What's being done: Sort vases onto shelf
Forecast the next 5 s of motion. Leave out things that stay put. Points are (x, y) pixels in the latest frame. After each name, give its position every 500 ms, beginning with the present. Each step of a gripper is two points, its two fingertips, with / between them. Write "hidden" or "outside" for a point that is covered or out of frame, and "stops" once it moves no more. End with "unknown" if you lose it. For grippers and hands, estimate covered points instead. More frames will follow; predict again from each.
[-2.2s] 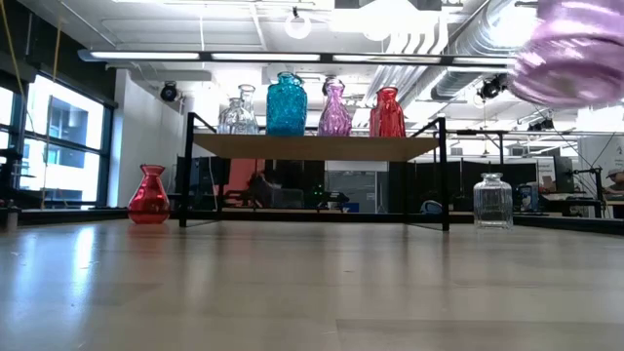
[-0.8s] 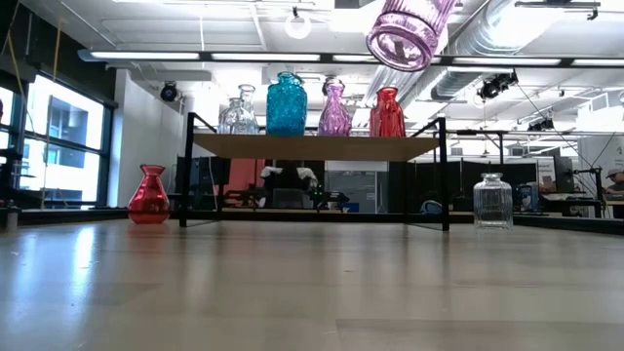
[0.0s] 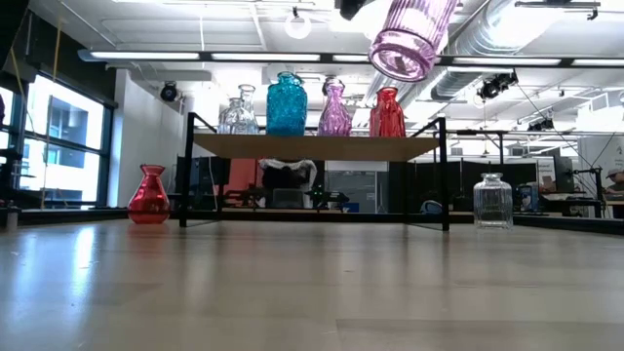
pink ribbed glass vase: (412, 26) (408, 26) (405, 26) (404, 26) (408, 27) (411, 27) (390, 54) (364, 37) (331, 24) (322, 30) (339, 58)
robot's left gripper: outside outside outside outside outside outside (418, 8)/outside outside outside outside (346, 15)/(360, 8)

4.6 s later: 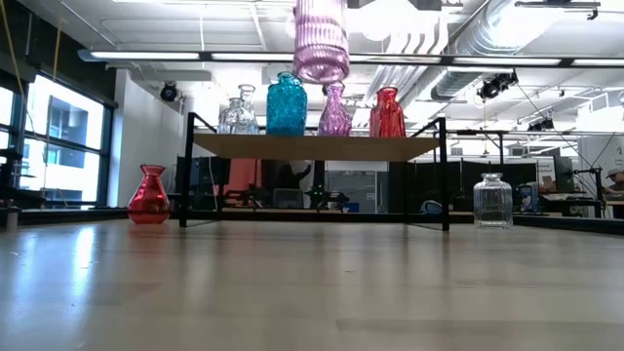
pink ribbed glass vase: (322, 32) (343, 64) (342, 77) (340, 90) (339, 98) (338, 101) stops
robot's left gripper: outside (343, 25)/(357, 19) (343, 43)/(355, 39) (340, 56)/(352, 52) (337, 63)/(349, 59) (336, 69)/(347, 65) (336, 69)/(348, 65) (336, 70)/(347, 66) stops
robot's right gripper: outside outside outside outside outside (525, 30)/(516, 46) (526, 42)/(517, 57) stops

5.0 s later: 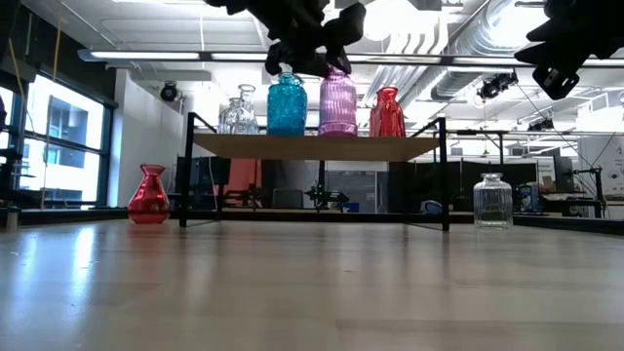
robot's left gripper: (337, 74)/(348, 71) (336, 75)/(350, 71) (338, 73)/(351, 68) (336, 72)/(353, 67) (339, 63)/(355, 56) (334, 30)/(350, 22) outside (263, 1)/outside (203, 30)/(206, 27) (154, 65)/(153, 66) (144, 110)/(145, 112)

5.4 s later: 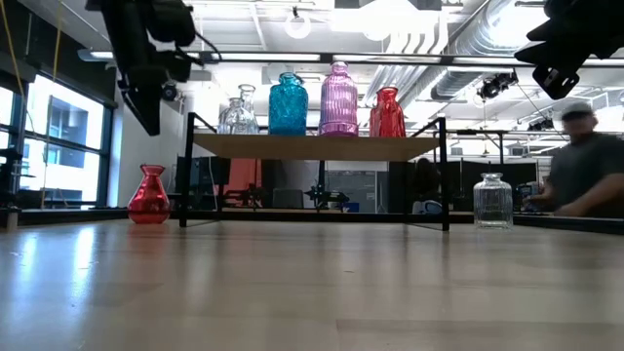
round red glass vase: (149, 197) (149, 197) (144, 197) (135, 197) (122, 191) (118, 161) (124, 117) (153, 57) hidden hidden hidden
robot's left gripper: (154, 135)/(157, 135) (154, 153)/(157, 153) (150, 175)/(153, 176) (138, 181)/(140, 183) (127, 174)/(128, 174) (107, 151)/(107, 151) (118, 102)/(119, 101) (145, 24)/(145, 22) outside outside outside

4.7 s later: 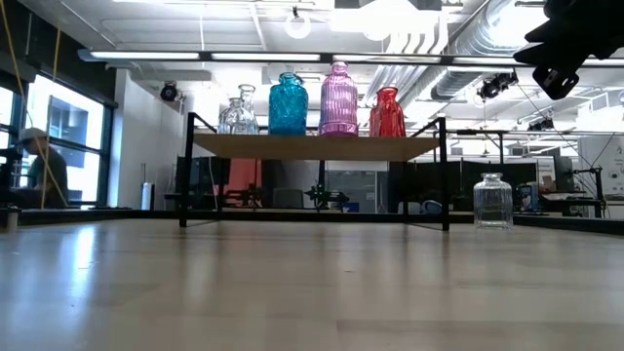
round red glass vase: hidden hidden hidden hidden (357, 3) (359, 3) (356, 4) (341, 6) (327, 1) stops
robot's right gripper: (525, 43)/(516, 58) (525, 42)/(517, 58) (535, 27)/(515, 75) (546, 50)/(520, 104) (512, 55)/(517, 112) outside/(484, 48) outside/(445, 55) outside/(404, 29) outside/(349, 13) outside/(312, 25) outside/(300, 31)

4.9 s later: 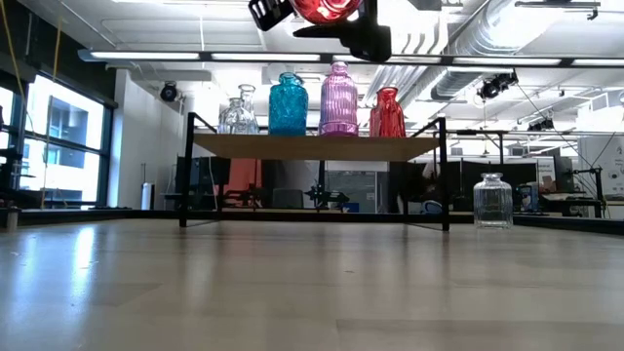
round red glass vase: (323, 2) (323, 2) (323, 2) (323, 1) (316, 5) (317, 13) (359, 13) (401, 34) (443, 54) (431, 83) (414, 97)
robot's right gripper: outside/(299, 29) outside/(301, 30) outside/(299, 17) outside/(296, 0) outside/(300, 13) outside/(305, 23) outside/(345, 10) outside/(405, 8) (437, 37)/(446, 47) (419, 66)/(426, 76) (400, 80)/(407, 89)

